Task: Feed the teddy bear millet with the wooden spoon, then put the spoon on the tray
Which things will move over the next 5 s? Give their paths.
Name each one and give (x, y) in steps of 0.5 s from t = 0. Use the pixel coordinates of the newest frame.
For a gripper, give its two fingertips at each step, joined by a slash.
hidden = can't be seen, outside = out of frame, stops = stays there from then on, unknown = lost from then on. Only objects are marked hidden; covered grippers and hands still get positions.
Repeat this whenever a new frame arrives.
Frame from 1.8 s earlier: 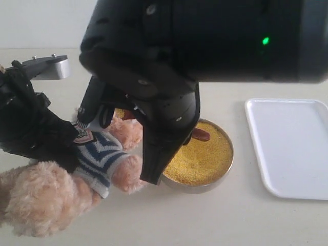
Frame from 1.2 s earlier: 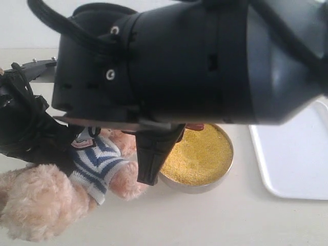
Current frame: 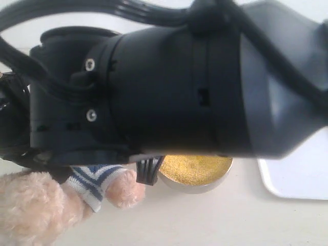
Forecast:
teddy bear in striped sweater: (67, 178) (66, 177) (74, 165) (77, 162) (74, 163) (69, 163) stops
dark wooden spoon: hidden hidden hidden (166, 93) (203, 116) (234, 130) (245, 138) (237, 146) (230, 153) (226, 155) (224, 156)
robot's left gripper: (61, 175)/(72, 179) (58, 177)/(69, 181) (70, 161)/(80, 164) (71, 161)/(81, 164) (65, 161)/(76, 164) (56, 162)/(67, 165) stops
robot's right gripper: (167, 122)/(168, 112) (165, 120)/(166, 110) (160, 115)/(163, 105) (188, 105)/(192, 96) (229, 145)/(233, 137) (252, 144)/(254, 136) (267, 149)/(269, 141) (254, 153)/(255, 145) (251, 162)/(252, 154) (250, 174)/(252, 165) (242, 173)/(244, 165)

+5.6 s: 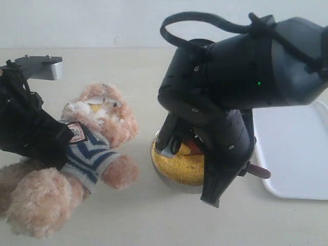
teddy bear in striped sweater: (68, 164) (68, 164) (68, 165) (70, 165) (72, 167) (75, 170) (76, 173) (75, 173) stops
dark wooden spoon: (220, 157) (203, 143) (184, 128) (168, 121) (160, 119) (157, 119) (150, 115) (143, 117) (149, 109) (155, 117) (161, 124)
robot's left gripper: (56, 163)/(67, 166) (56, 163)/(67, 166) (56, 163)/(67, 166) (57, 166)/(68, 169) (63, 166)/(74, 168) (68, 169)/(78, 172) (71, 173)/(80, 176) (69, 172)/(79, 175) (66, 172)/(76, 175) (67, 169)/(77, 173) (67, 169)/(77, 173)
robot's right gripper: (239, 172)/(241, 164) (241, 170)/(244, 162) (204, 147)/(208, 140) (184, 141)/(188, 135) (179, 141)/(184, 135) (177, 143)/(182, 136) (165, 136)/(171, 129) (164, 139)/(169, 132) (168, 130)/(173, 123) (174, 139)/(179, 132) (181, 143)/(185, 135)

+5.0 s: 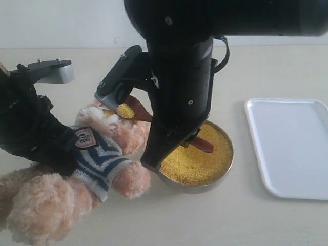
teddy bear in striped sweater: (75, 171) (75, 171) (75, 171) (75, 171) (75, 169) (76, 162) (77, 159) (77, 155) (78, 150) (79, 146) (80, 145)
dark wooden spoon: (161, 124) (159, 119) (155, 116) (153, 114) (153, 109) (155, 102) (156, 95) (156, 91) (157, 87) (157, 83) hidden
robot's left gripper: (67, 169)/(77, 173) (67, 169)/(77, 173) (67, 169)/(77, 173) (67, 169)/(77, 173) (67, 169)/(77, 172) (70, 159)/(80, 162) (69, 158)/(80, 161) (69, 154)/(79, 157) (71, 148)/(81, 151) (70, 148)/(81, 151) (72, 144)/(83, 146)
robot's right gripper: (181, 143)/(185, 135) (177, 136)/(180, 128) (173, 130)/(176, 121) (173, 130)/(175, 121) (175, 121)/(177, 112) (176, 114)/(178, 105) (177, 105)/(179, 96) (178, 100)/(180, 91) (178, 96)/(180, 87) (179, 89)/(180, 80) (180, 83)/(181, 74)

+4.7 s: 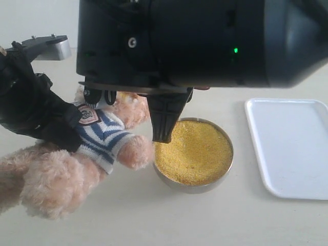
teddy bear in striped sweater: (80, 145) (80, 145) (80, 145) (80, 145) (80, 145) (72, 141) (59, 134) (58, 136) (64, 145) stops
dark wooden spoon: (157, 81) hidden hidden hidden (204, 62) (235, 77) (287, 102) (303, 122) (294, 140) (291, 144) (290, 144)
robot's left gripper: (72, 145)/(82, 148) (72, 144)/(83, 146) (72, 144)/(82, 147) (71, 145)/(82, 148) (72, 144)/(82, 147) (71, 142)/(82, 144) (41, 126)/(52, 127) (51, 153)/(62, 153) (59, 152)/(69, 152) (62, 156)/(72, 155) (63, 155)/(72, 155)
robot's right gripper: (179, 88)/(180, 79) (179, 78)/(180, 69) (169, 76)/(169, 66) (170, 82)/(170, 72) (200, 85)/(204, 76) (259, 79)/(267, 75) (304, 110)/(312, 108) (313, 146)/(321, 144) (301, 163)/(309, 162) (295, 163)/(302, 162) (294, 168)/(301, 167)

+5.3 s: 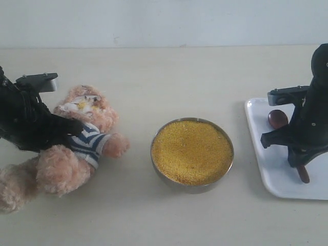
teddy bear in striped sweater: (64, 147) (66, 149) (67, 149) (68, 148) (64, 147) (60, 146) (57, 145) stops
robot's left gripper: (63, 156)/(72, 156) (57, 155)/(81, 155) (51, 146)/(86, 146) (46, 131)/(81, 131) (42, 100)/(52, 100) outside outside outside outside outside outside
robot's right gripper: (292, 165)/(299, 165) (285, 165)/(306, 163) (285, 154)/(306, 151) (287, 142)/(309, 139) (303, 84)/(318, 84) outside stops

